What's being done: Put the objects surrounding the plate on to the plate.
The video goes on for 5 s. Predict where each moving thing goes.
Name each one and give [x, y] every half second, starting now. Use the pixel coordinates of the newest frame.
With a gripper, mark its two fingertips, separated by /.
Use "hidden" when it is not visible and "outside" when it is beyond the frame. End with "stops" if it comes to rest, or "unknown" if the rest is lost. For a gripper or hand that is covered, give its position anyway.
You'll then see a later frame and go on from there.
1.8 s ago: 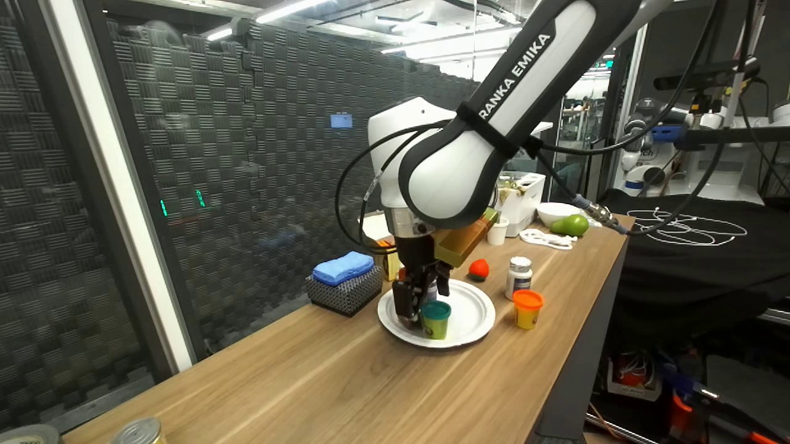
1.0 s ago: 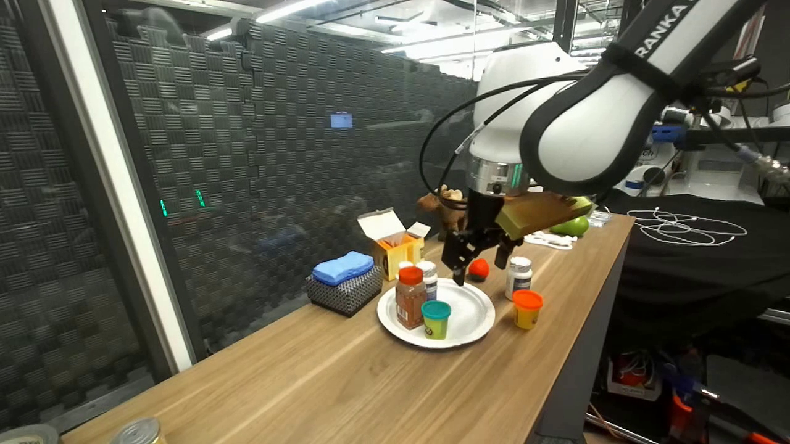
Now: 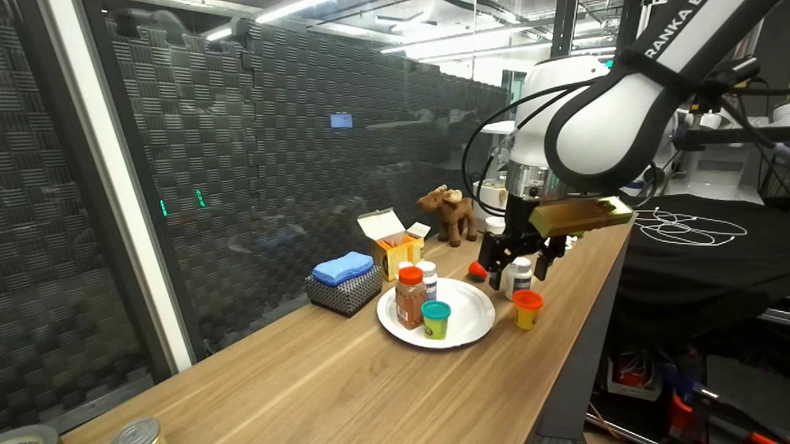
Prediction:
yellow tub with orange lid: [527, 310] [527, 310] [527, 310] [527, 310] [525, 310] [510, 271] [477, 253] [457, 260] [450, 275] [446, 286] [448, 287]
gripper: [537, 279]/[496, 289] [542, 285]/[501, 296] [548, 296]/[507, 308] [542, 303]/[511, 312] [537, 304]/[514, 311] [528, 264]/[507, 275] [480, 237]/[462, 249] [464, 259]/[450, 272] [456, 273]/[447, 287] [452, 275]/[445, 289] [454, 263]/[441, 287]

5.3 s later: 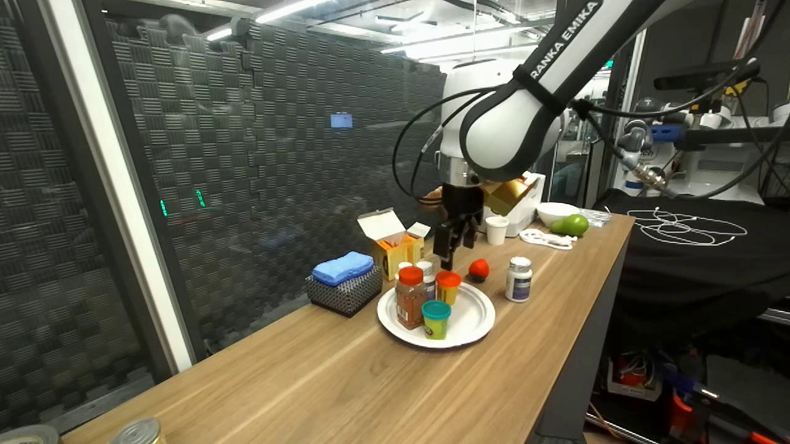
white pill bottle: [518, 280] [518, 280] [518, 280] [518, 280] [518, 280] [518, 280] [517, 280] [507, 274] [490, 264] [461, 266] [456, 267]
gripper: [467, 249]/[448, 270] [525, 227]/[492, 241] [528, 243]/[490, 253] [529, 250]/[488, 258] [539, 259]/[498, 267] [541, 263]/[500, 270] [530, 269]/[510, 272] [531, 265]/[510, 268] [507, 253]/[487, 258] [473, 254]/[453, 261] [467, 256]/[448, 263]

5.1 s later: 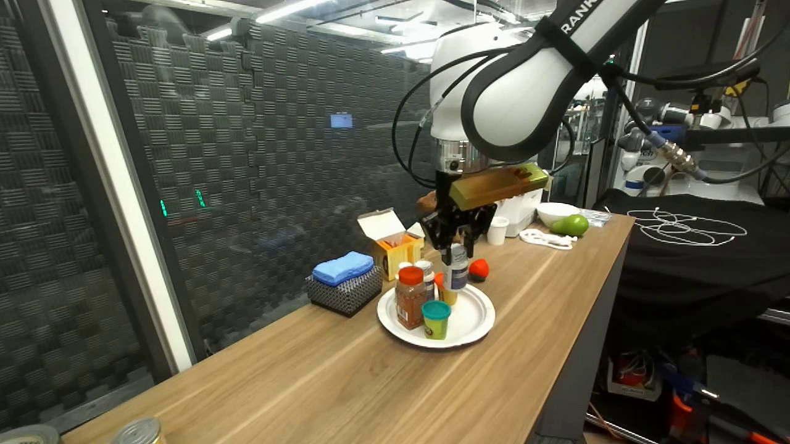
white pill bottle: [456, 268] [457, 266] [466, 276] [464, 283] [460, 290] stops
gripper: [467, 256]/[448, 263] [468, 254]/[448, 260] [479, 264]/[459, 270] [479, 271]/[458, 277] [471, 277]/[452, 283] [473, 281]/[453, 288] [485, 258]/[447, 271] [495, 233]/[455, 239] [500, 235]/[459, 238] [491, 262]/[452, 265] [496, 270]/[457, 271]

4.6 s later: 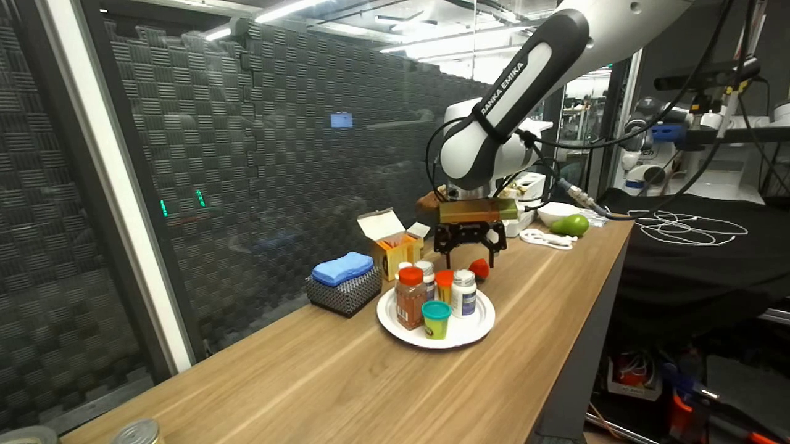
red toy strawberry: [479, 270] [478, 268] [478, 265] [471, 263] [451, 259] [431, 255] [425, 253] [431, 255] [434, 267] [432, 301] [432, 301]
gripper: [491, 266]/[452, 268] [497, 270]/[458, 270] [491, 275]/[468, 276] [489, 260]/[469, 259] [480, 242]/[458, 243] [442, 252]/[417, 256] [433, 255]/[408, 257] [443, 263]/[418, 264] [450, 268]/[418, 270] [460, 260]/[412, 263] [478, 242]/[430, 252]

